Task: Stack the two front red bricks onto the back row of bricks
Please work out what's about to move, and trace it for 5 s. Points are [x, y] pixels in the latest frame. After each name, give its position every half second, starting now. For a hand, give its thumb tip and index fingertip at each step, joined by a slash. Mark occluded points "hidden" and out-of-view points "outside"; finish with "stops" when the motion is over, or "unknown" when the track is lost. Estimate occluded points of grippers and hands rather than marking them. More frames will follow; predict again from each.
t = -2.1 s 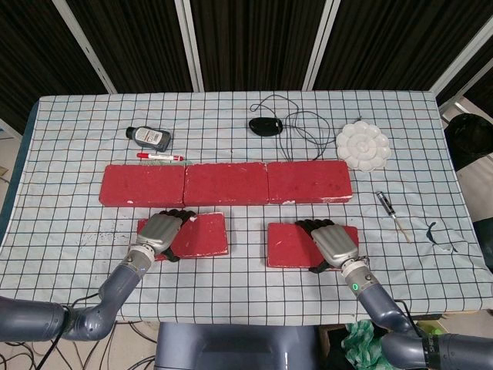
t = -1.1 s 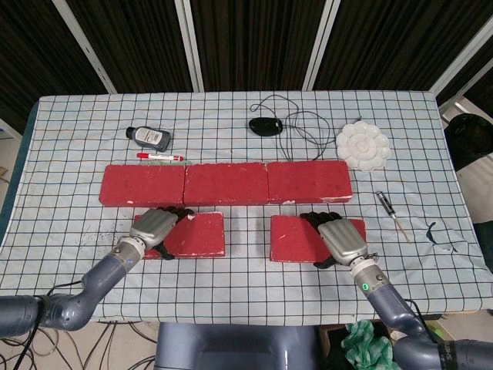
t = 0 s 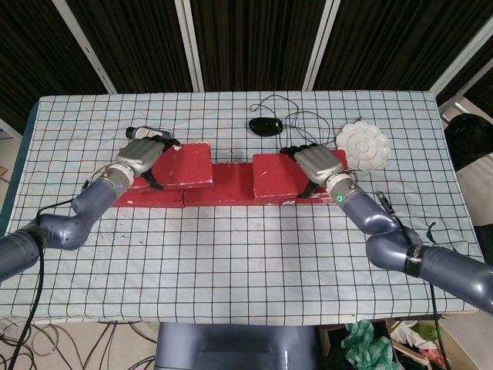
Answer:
red brick with white chips: [166, 167] [179, 171] [181, 175] [181, 176] [180, 175] [179, 176] [176, 177] [176, 176] [180, 177] stops
red brick: [300, 174] [286, 176] [277, 174] [273, 176] stops
left robot hand: [162, 188]/[180, 144] [173, 190]/[193, 150] [175, 195]/[194, 154] [176, 195]/[195, 155] [174, 194]/[193, 153] [173, 196]/[192, 155] [171, 196]/[190, 155] [172, 196]/[190, 155] [174, 197]/[193, 157] stops
right robot hand: [298, 197]/[280, 152] [282, 196]/[267, 153] [274, 193]/[259, 151] [270, 195]/[256, 152] [267, 198]/[251, 156] [265, 197]/[250, 154] [267, 196]/[252, 153] stops

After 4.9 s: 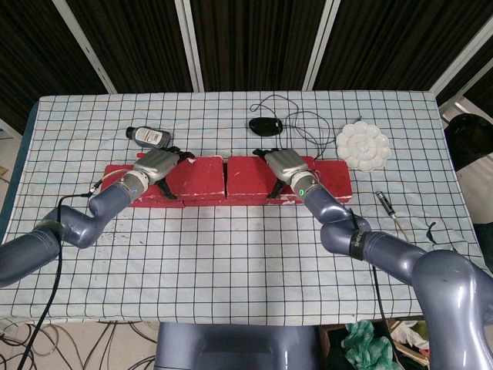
right robot hand: [268, 197]/[253, 153] [268, 196]/[253, 151] [269, 195]/[253, 150] [269, 195]/[253, 150] [271, 196]/[254, 151] [270, 195]/[253, 151] [269, 195]/[252, 150] [271, 192]/[253, 145] [282, 185]/[263, 133] [288, 183]/[274, 132] [292, 183]/[280, 132]

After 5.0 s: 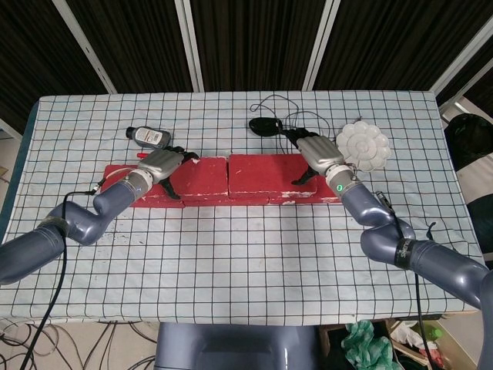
left robot hand: [180, 198]/[198, 158] [180, 199]/[199, 159] [178, 199]/[198, 157] [176, 200]/[197, 156] [172, 200]/[192, 157] [168, 200]/[187, 157] [164, 200]/[184, 157] [159, 198]/[177, 154] [132, 198]/[153, 152] [103, 214]/[123, 168] [105, 224]/[124, 179]
right robot hand: [292, 183]/[280, 132] [293, 183]/[281, 132] [295, 183]/[282, 132] [296, 183]/[284, 132] [297, 184]/[285, 133] [298, 184]/[286, 133] [299, 184]/[287, 134] [299, 186]/[288, 135] [300, 187]/[289, 136] [304, 188]/[294, 136] [306, 188]/[297, 136]

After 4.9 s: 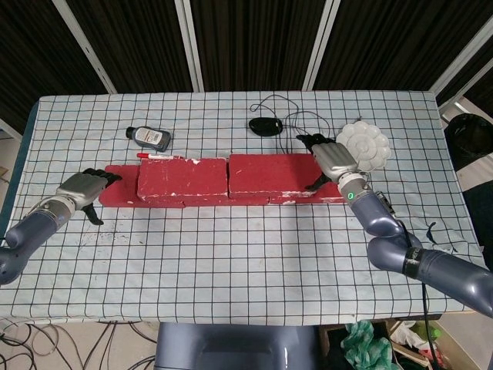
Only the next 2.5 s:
left robot hand: [103, 224]/[122, 178] [109, 226]/[130, 182] [115, 229]/[136, 184] [118, 230]/[138, 185] [108, 224]/[128, 177] [89, 221]/[105, 168]
right robot hand: [306, 188]/[297, 136] [308, 187]/[299, 136] [311, 186]/[303, 135] [314, 186]/[306, 135] [314, 187]/[306, 135] [334, 198]/[327, 144]

